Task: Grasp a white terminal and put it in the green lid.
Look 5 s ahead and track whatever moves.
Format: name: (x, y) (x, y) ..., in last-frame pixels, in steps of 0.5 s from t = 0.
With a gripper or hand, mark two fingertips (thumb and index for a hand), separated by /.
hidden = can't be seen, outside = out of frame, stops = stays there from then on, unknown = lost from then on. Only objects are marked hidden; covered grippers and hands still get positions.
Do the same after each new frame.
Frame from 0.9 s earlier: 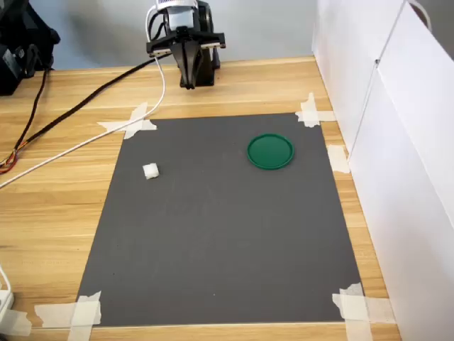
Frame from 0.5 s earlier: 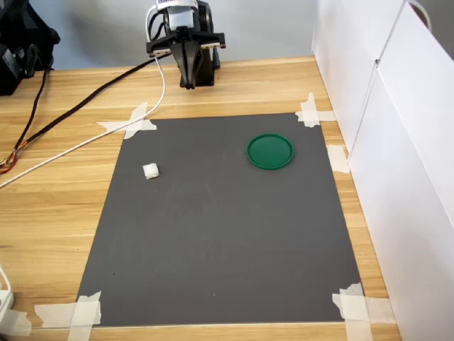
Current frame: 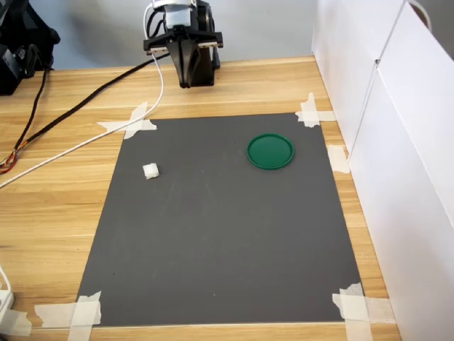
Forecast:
gripper: (186, 87)/(186, 87) (172, 86)/(172, 86) (157, 102)/(157, 102) (153, 108)/(153, 108) (134, 108)/(134, 108) (133, 124)/(116, 119) (140, 143)/(121, 142) (160, 149)/(130, 153) (145, 146)/(110, 150) (160, 150)/(117, 157) (163, 164)/(123, 172)

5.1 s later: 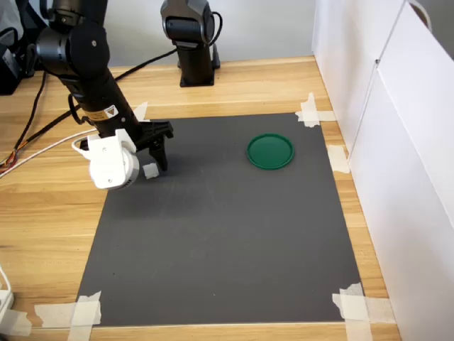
white terminal: (150, 170) (150, 170) (150, 170) (149, 171) (153, 170) (189, 160) (224, 150) hidden hidden hidden (267, 150)
human hand: outside outside outside outside outside outside outside (2, 67)/(4, 86) (8, 82)/(14, 99) (8, 84)/(15, 99) (1, 77)/(4, 93)
gripper: (165, 166)/(126, 174) (171, 170)/(132, 180) (169, 169)/(131, 180) (163, 172)/(136, 180) (160, 173)/(142, 179) (169, 164)/(153, 170) (217, 151)/(202, 162) (283, 129)/(275, 143) (281, 133)/(275, 146) (278, 138)/(272, 151) (272, 128)/(260, 151)

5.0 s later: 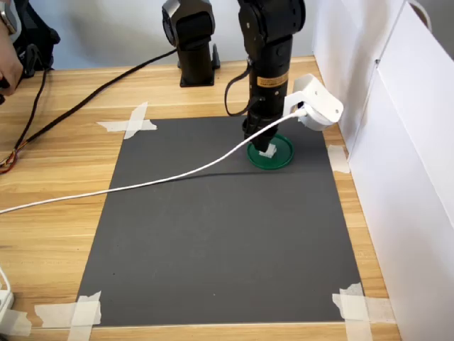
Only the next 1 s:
gripper: (272, 128)/(260, 151) (263, 106)/(262, 106) (167, 55)/(167, 55)

